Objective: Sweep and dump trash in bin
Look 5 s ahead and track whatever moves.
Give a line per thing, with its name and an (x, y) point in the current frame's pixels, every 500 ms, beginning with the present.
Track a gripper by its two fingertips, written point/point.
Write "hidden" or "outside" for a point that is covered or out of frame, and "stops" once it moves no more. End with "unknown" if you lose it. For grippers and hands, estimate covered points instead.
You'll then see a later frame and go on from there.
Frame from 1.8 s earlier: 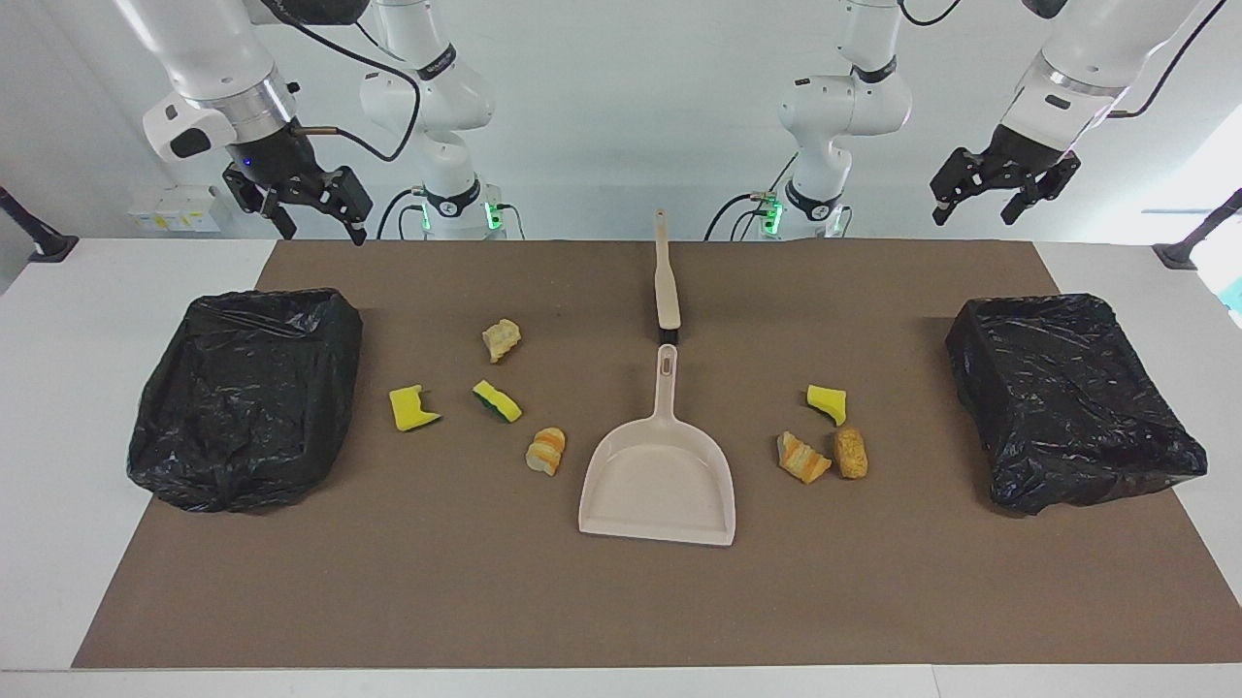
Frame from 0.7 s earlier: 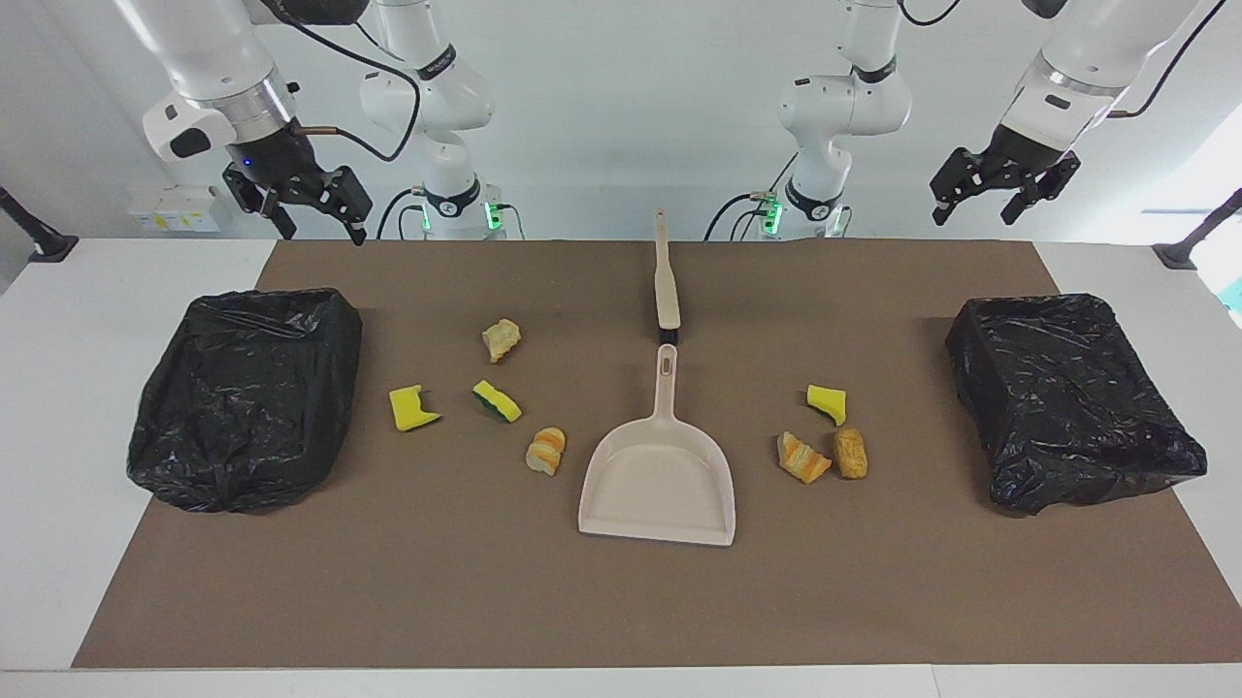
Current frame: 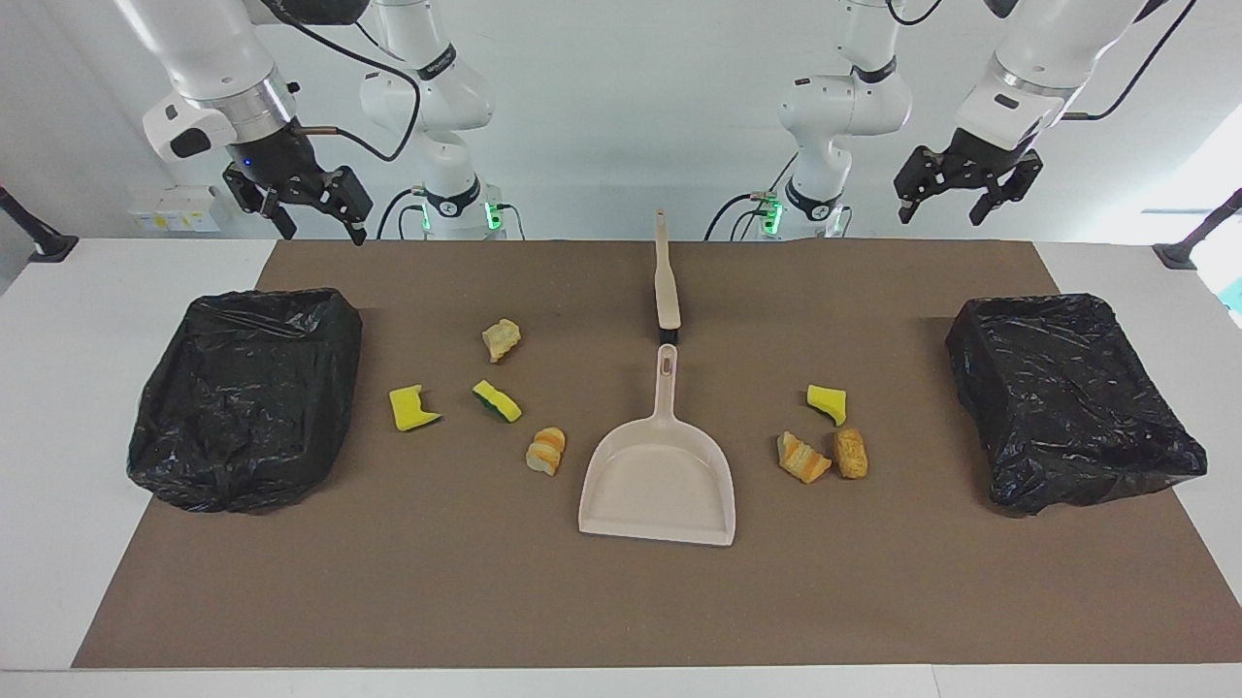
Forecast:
beige hand brush: (666, 287) (666, 287) (666, 287) (666, 287) (666, 287) (666, 287) (668, 285) (686, 281) (767, 294) (841, 311) (941, 402)
robot's left gripper: (902, 219)/(968, 220) (803, 230)/(865, 228) (721, 237)/(775, 238) (665, 254)/(713, 257) (645, 249)/(690, 254) (645, 245)/(689, 249) (661, 250)/(673, 251) (676, 235)/(689, 236) (746, 229)/(760, 229) (852, 270)/(868, 271) (937, 344)/(954, 344)
robot's right gripper: (294, 235)/(359, 240) (294, 235)/(359, 240) (298, 234)/(363, 239) (303, 242)/(368, 247) (306, 244)/(372, 247) (319, 258)/(385, 260) (370, 311)/(436, 308) (432, 360)/(495, 358) (469, 365)/(530, 364) (555, 360)/(613, 362) (627, 371)/(682, 376)

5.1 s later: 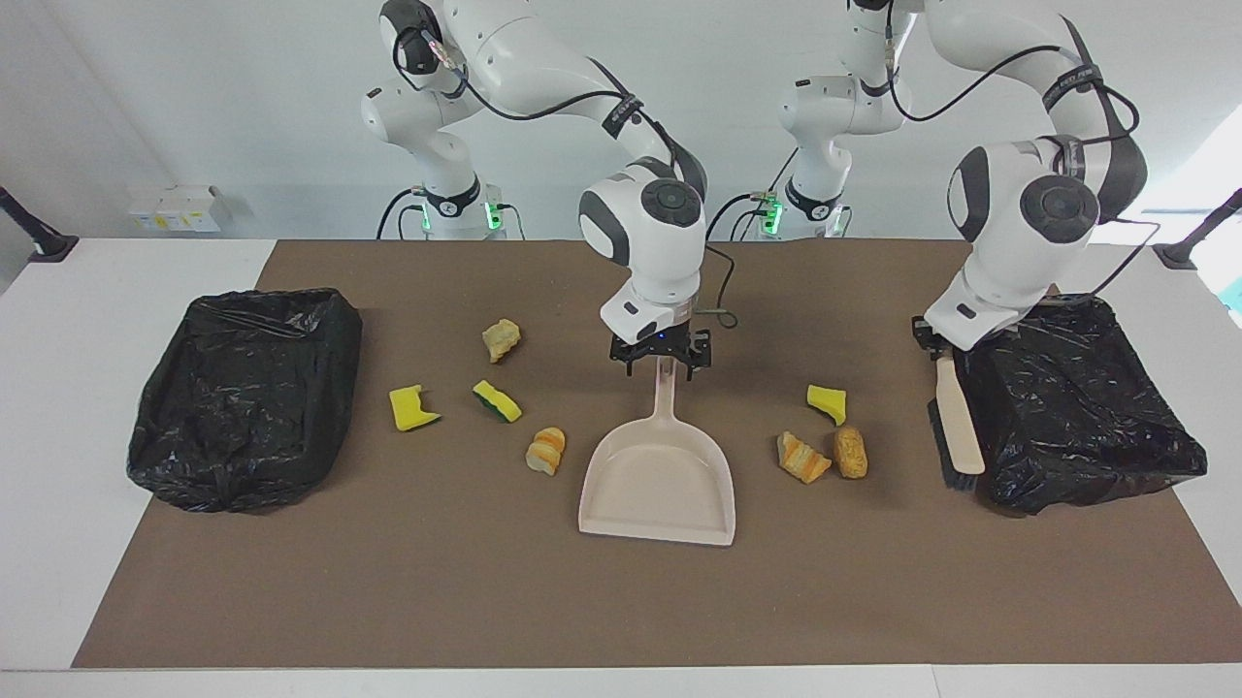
beige dustpan: (658, 471) (658, 471) (658, 471) (659, 470) (661, 467) (630, 430) (611, 407) stops
beige hand brush: (955, 415) (929, 427) (912, 432) (899, 429) (880, 417) (840, 398) (883, 389) (871, 390) (810, 394) (731, 388) (686, 370)
yellow sponge piece: (827, 403) (827, 403) (827, 403) (827, 403) (827, 403) (820, 399) (817, 399) (816, 399) (776, 401) (694, 399) (603, 392)
striped croissant piece: (801, 458) (801, 458) (801, 458) (801, 458) (801, 458) (762, 451) (747, 448) (747, 448) (729, 447) (686, 446) (627, 434)
golden brown bread roll: (850, 452) (850, 452) (850, 452) (850, 452) (846, 450) (806, 437) (790, 434) (790, 434) (769, 436) (714, 438) (660, 429)
robot's left gripper: (936, 356)/(953, 356) (912, 375)/(928, 376) (902, 374)/(918, 375) (891, 371)/(907, 372) (852, 354)/(866, 356) (810, 338)/(825, 340) (867, 339)/(882, 340) (860, 343)/(874, 340) (787, 350)/(801, 349) (716, 342)/(729, 343) (677, 324)/(690, 327)
robot's right gripper: (631, 373)/(685, 378) (640, 383)/(677, 386) (645, 391)/(676, 393) (651, 394)/(669, 395) (632, 378)/(650, 376) (568, 356)/(584, 347) (533, 371)/(542, 356) (543, 387)/(546, 371) stops

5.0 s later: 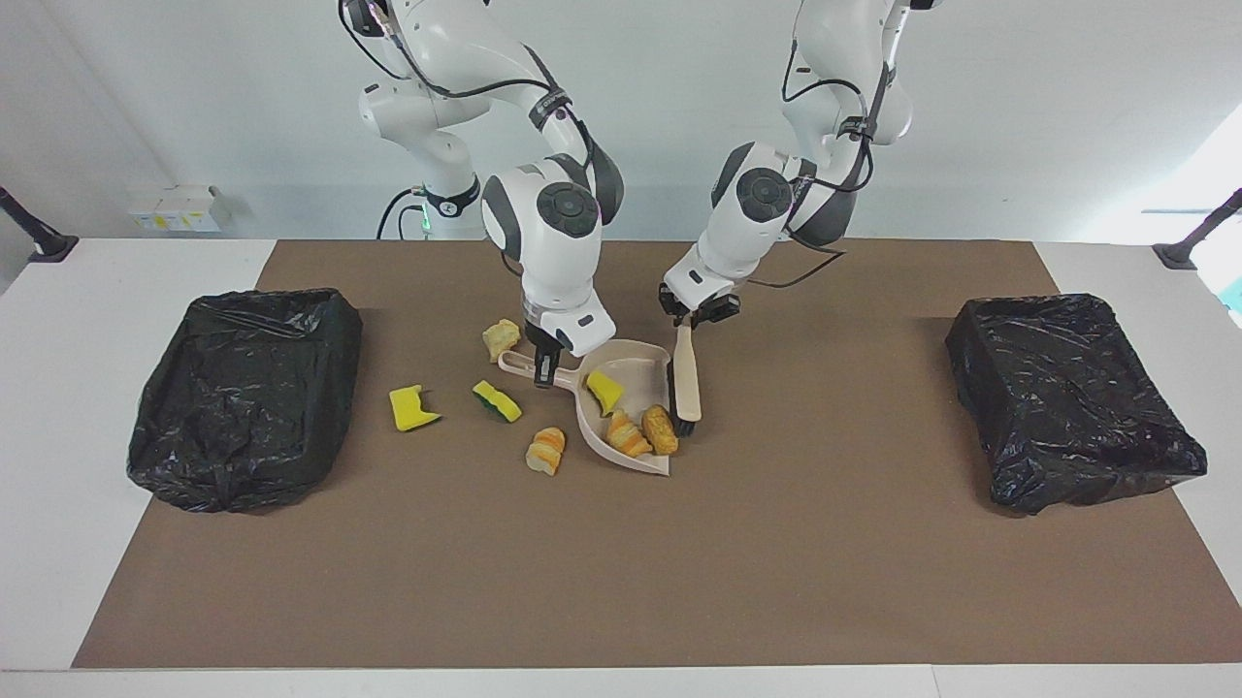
beige hand brush: (685, 370) (736, 355) (776, 358) (807, 360) (756, 374) (708, 382) (678, 364) (694, 342) (753, 341) (746, 304) (686, 288)
golden brown bread roll: (660, 429) (660, 429) (660, 429) (660, 429) (660, 429) (659, 429) (643, 418) (633, 403) stops
robot's left gripper: (677, 325)/(690, 327) (725, 300)/(740, 302) (800, 317)/(815, 319) (800, 305)/(815, 308) (757, 328)/(771, 332) (717, 345)/(730, 349) (688, 321)/(700, 326) (704, 300)/(718, 305) (751, 286)/(766, 288) (737, 248)/(752, 248) (668, 242)/(681, 243)

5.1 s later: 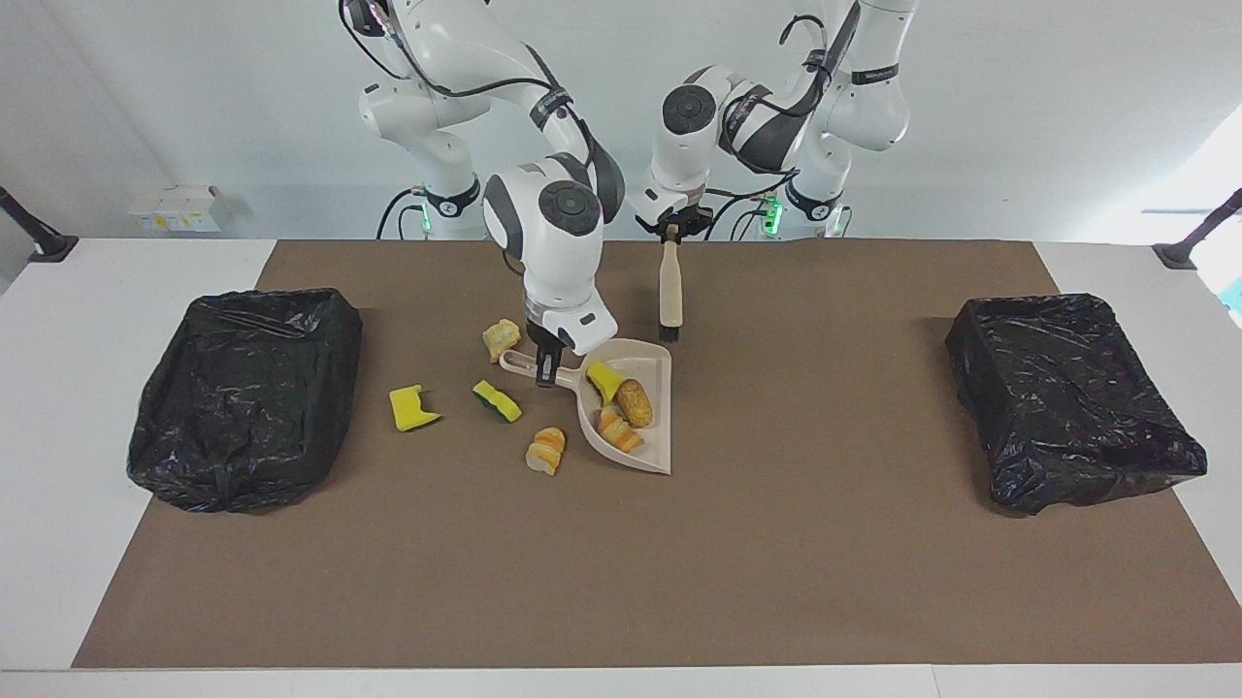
beige dustpan: (613, 399) (590, 399) (566, 399) (510, 399) (457, 399) (346, 385) (238, 349) (199, 345) (147, 331) (107, 312) (97, 299)
beige hand brush: (670, 283) (664, 282) (658, 281) (651, 288) (646, 294) (644, 300) stops
yellow sponge piece: (603, 380) (579, 380) (555, 380) (498, 380) (446, 380) (337, 365) (250, 335) (244, 343) (223, 343) (202, 361) (202, 361)
striped croissant piece: (619, 429) (596, 430) (572, 432) (514, 435) (461, 436) (347, 424) (261, 397) (252, 412) (241, 417) stops
golden brown bread roll: (633, 403) (610, 403) (588, 403) (533, 402) (483, 403) (372, 390) (292, 360) (297, 371) (289, 384) (277, 386) (277, 386)
robot's left gripper: (663, 241)/(675, 242) (650, 240)/(662, 240) (646, 239)/(659, 239) (637, 246)/(649, 246) (632, 256)/(644, 256) (629, 259)/(642, 259) (626, 268)/(643, 267) (634, 277)/(680, 273) (698, 318)/(745, 307) (789, 326)/(840, 322) (861, 308)/(915, 309)
robot's right gripper: (544, 385)/(546, 370) (539, 386)/(541, 370) (490, 389)/(492, 372) (422, 390)/(426, 373) (307, 392)/(313, 374) (202, 358)/(210, 339) (102, 317)/(112, 300) (73, 301)/(86, 283) (52, 275)/(65, 257) (9, 247)/(23, 229) outside/(12, 213)

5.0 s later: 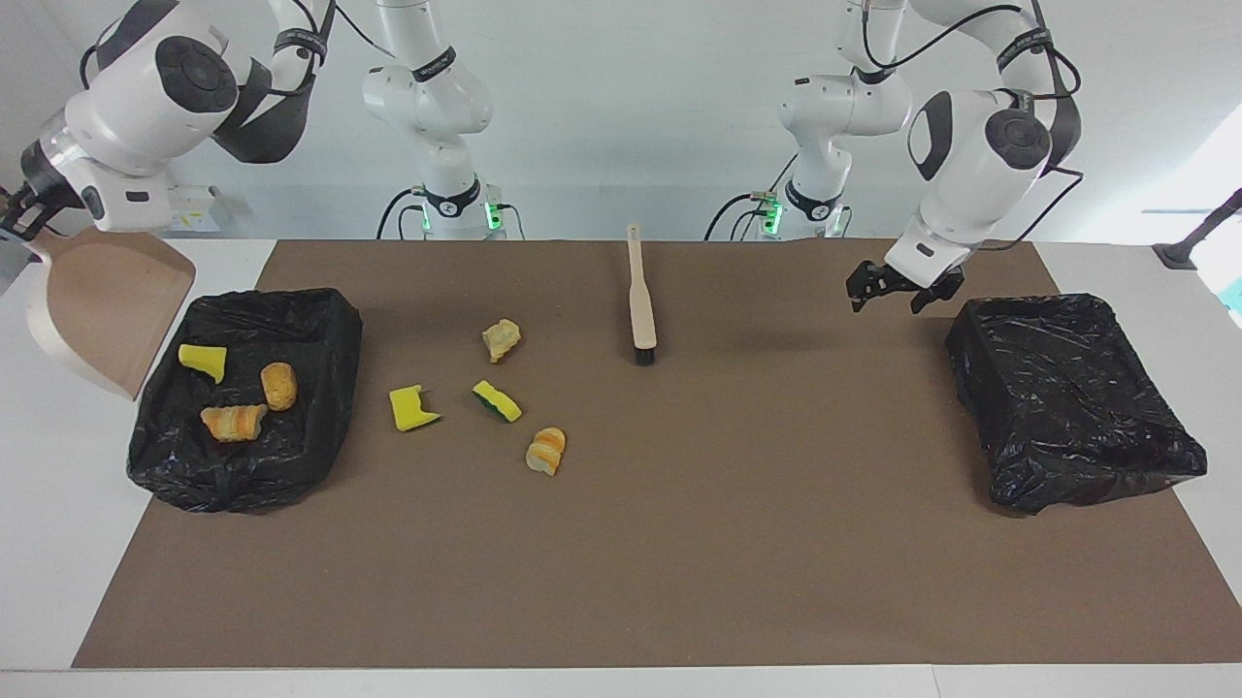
beige dustpan: (97, 299) (135, 308) (198, 325) (253, 351) (322, 380) (420, 405) (538, 427) (595, 446) (631, 475) stops
robot's left gripper: (859, 308)/(914, 309) (898, 280)/(957, 281) (924, 233)/(988, 234) (920, 235)/(984, 236) (931, 232)/(995, 232) stops
robot's right gripper: outside/(12, 213) (19, 239)/(33, 222) (98, 266)/(112, 250) (160, 279)/(180, 266) (257, 299)/(279, 291) (383, 320)/(404, 314) (539, 347)/(558, 345) (613, 392)/(631, 392) (619, 398)/(655, 397) (555, 368)/(615, 363) (518, 326)/(578, 323)

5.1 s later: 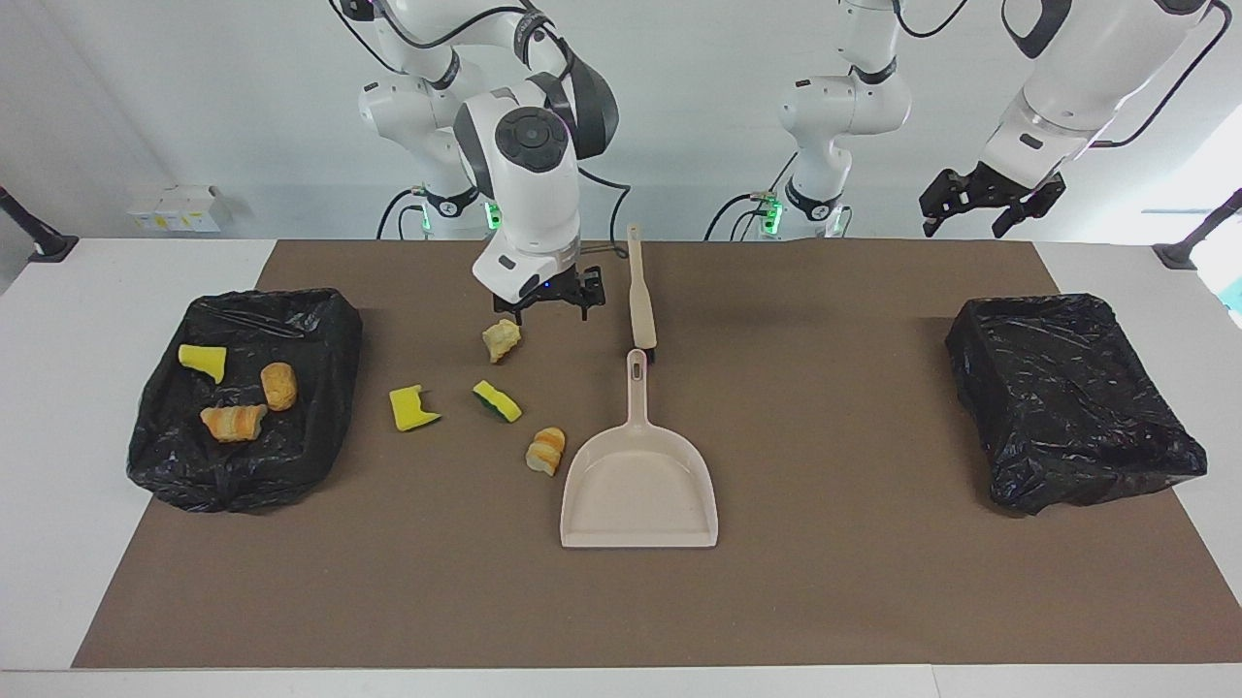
beige hand brush: (640, 304) (640, 304) (640, 304) (640, 304) (640, 304) (623, 291) (559, 301) (554, 303) (434, 341) (408, 365) (380, 386)
robot's left gripper: (931, 232)/(995, 232) (931, 232)/(995, 232) (931, 232)/(995, 232) (931, 232)/(995, 232) (931, 237)/(996, 238) (913, 275)/(982, 278) (821, 325)/(889, 330) (681, 379)/(741, 392) (629, 375)/(684, 390) (612, 384)/(665, 395) (620, 385)/(648, 389)
robot's right gripper: (520, 322)/(580, 318) (569, 281)/(621, 277) (606, 267)/(654, 266) (616, 265)/(656, 265) (627, 261)/(643, 261) (620, 242)/(633, 243) (560, 250)/(573, 252) (487, 271)/(501, 276) (449, 282)/(463, 287) (425, 308)/(439, 309) (380, 333)/(395, 334)

